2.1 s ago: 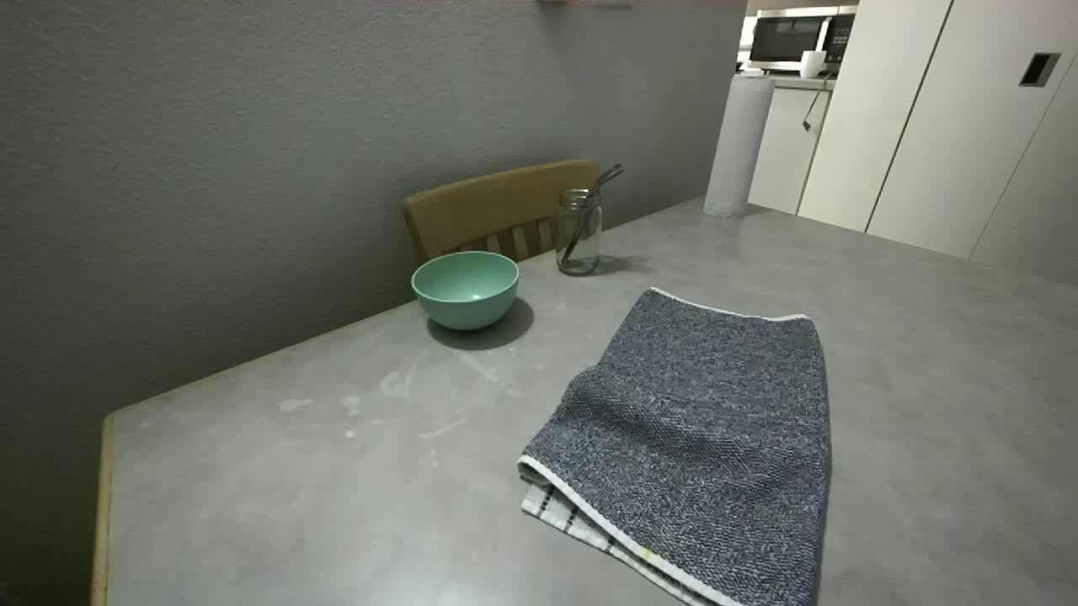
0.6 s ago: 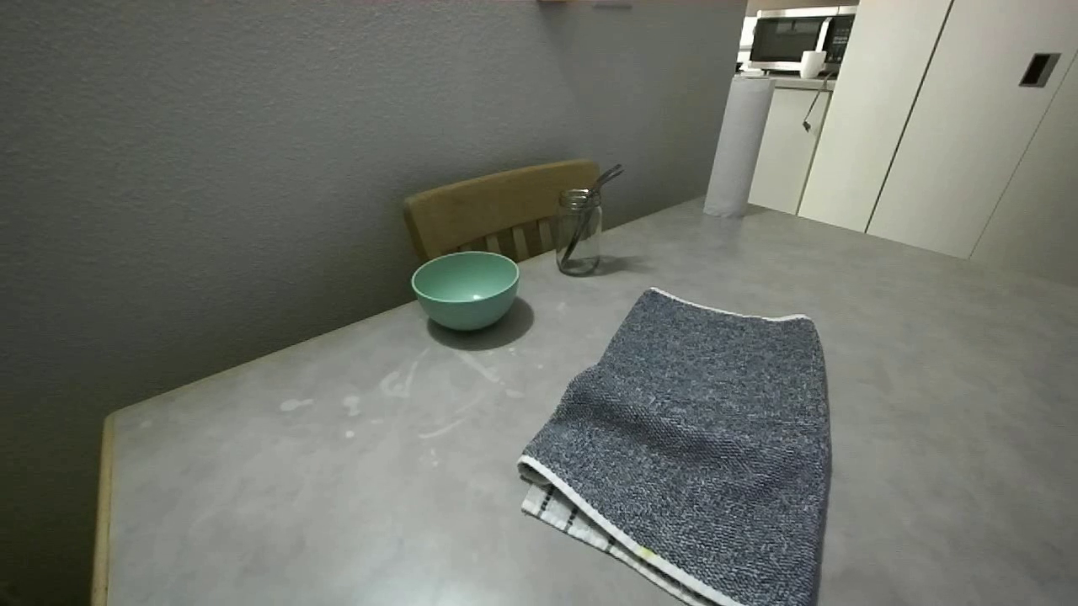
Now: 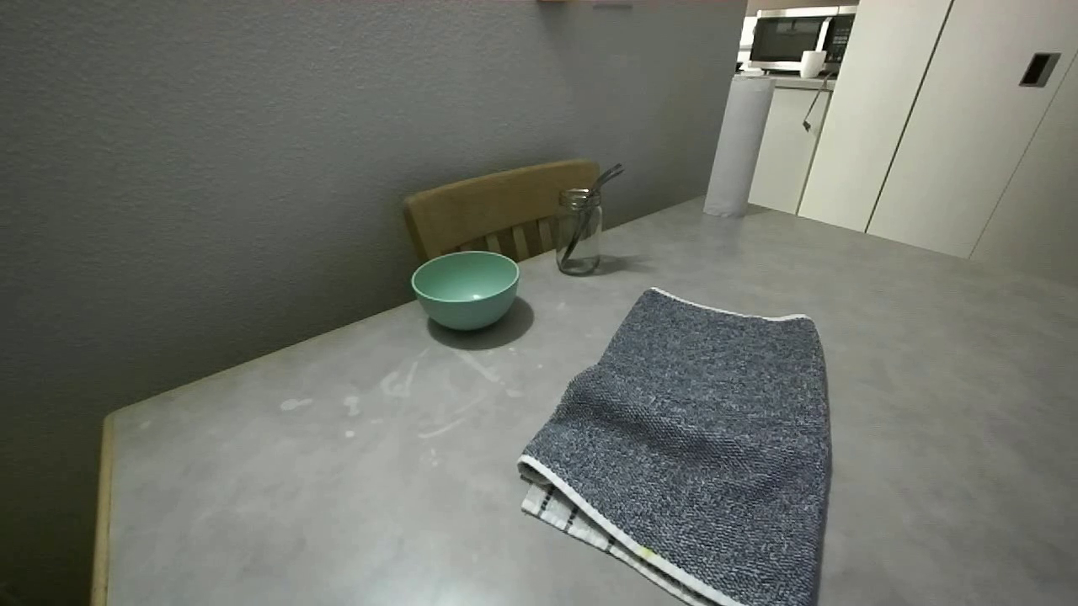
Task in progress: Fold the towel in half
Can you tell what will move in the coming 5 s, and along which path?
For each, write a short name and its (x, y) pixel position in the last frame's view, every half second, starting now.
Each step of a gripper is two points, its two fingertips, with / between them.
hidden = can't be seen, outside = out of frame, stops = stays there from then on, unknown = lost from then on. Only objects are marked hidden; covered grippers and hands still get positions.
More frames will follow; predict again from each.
gripper: outside outside outside (1060, 217)/(1021, 253) (997, 264)/(958, 301) (996, 263)/(958, 300) (942, 239)/(928, 275) (913, 250)/(905, 283) (891, 239)/(894, 275) (810, 228)/(830, 260) (779, 237)/(801, 269)

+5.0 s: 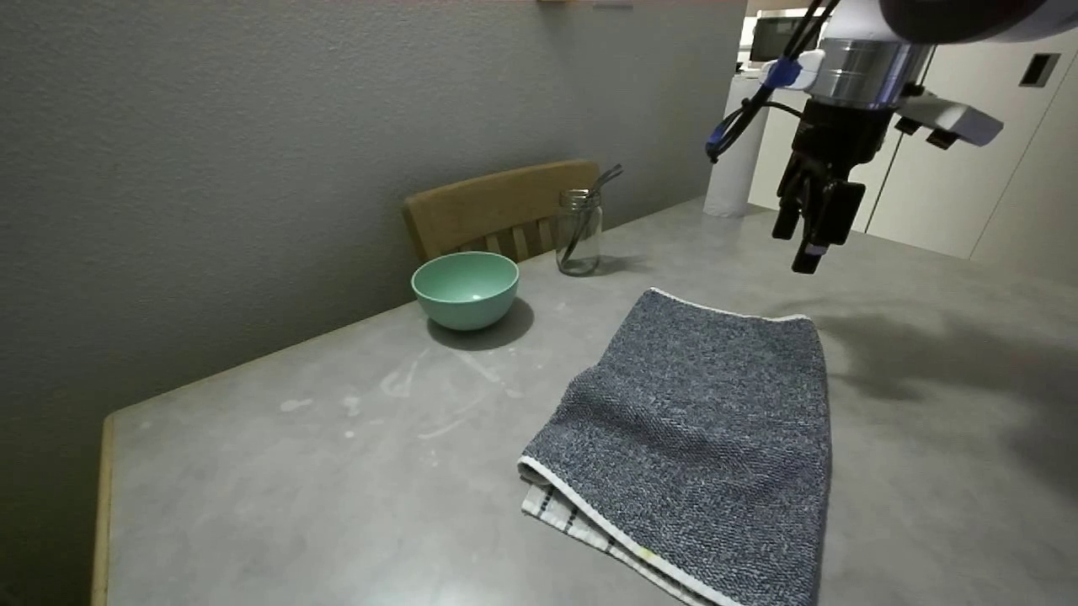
gripper: (779, 237)/(801, 269) (746, 245)/(778, 276) (707, 267)/(744, 290) (720, 273)/(741, 294) (716, 309)/(730, 332) (713, 310)/(724, 332) (726, 305)/(734, 327) (707, 312)/(712, 328) (707, 312)/(711, 326) (708, 312)/(709, 321) (706, 322)/(706, 324)

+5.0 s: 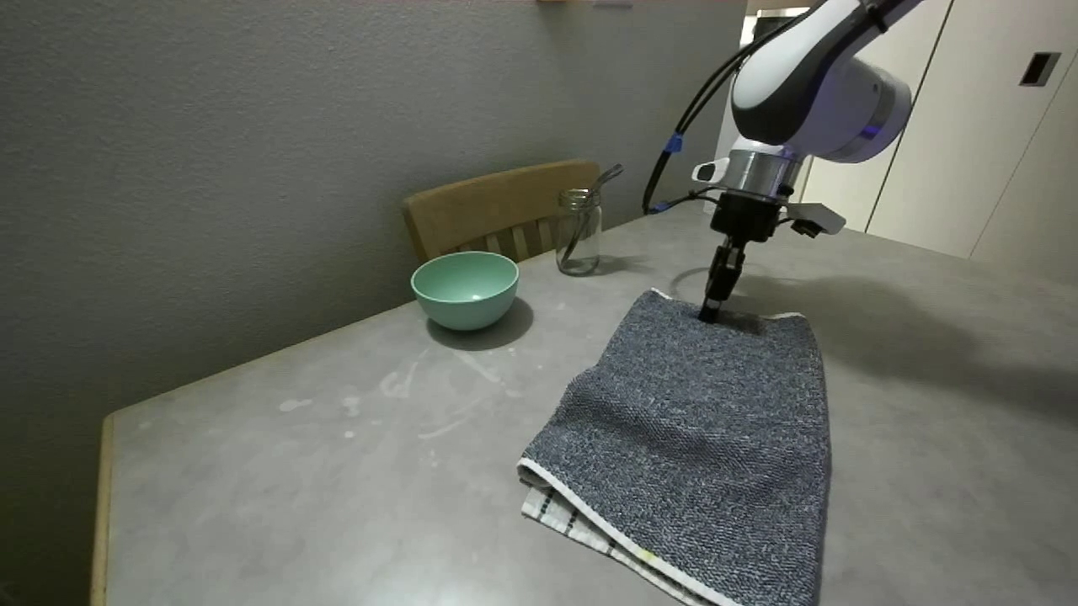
blue-gray towel: (704, 449) (704, 454) (729, 430) (756, 403) (755, 384) (732, 378) (724, 393) (722, 410) (716, 427) (708, 439) (703, 448)
gripper: (706, 322)/(706, 324) (707, 324)/(707, 326) (761, 317)/(761, 319) (800, 296)/(800, 298) (764, 246)/(764, 248) (713, 248)/(714, 249) (693, 271)/(694, 273) (697, 317)/(699, 319) (691, 348)/(693, 350) (676, 358)/(678, 359) (678, 373)/(680, 374)

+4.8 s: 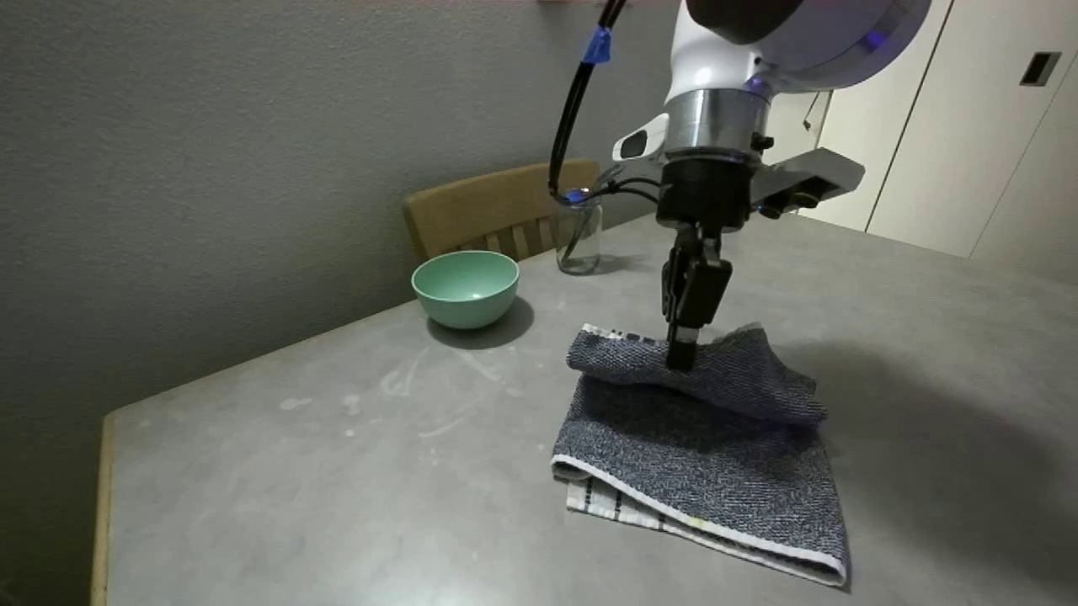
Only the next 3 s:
gripper: (676, 365)/(678, 367) (677, 382)/(679, 384) (674, 392)/(678, 395) (656, 372)/(685, 384) (658, 307)/(703, 317) (678, 217)/(724, 224) (687, 187)/(737, 193)

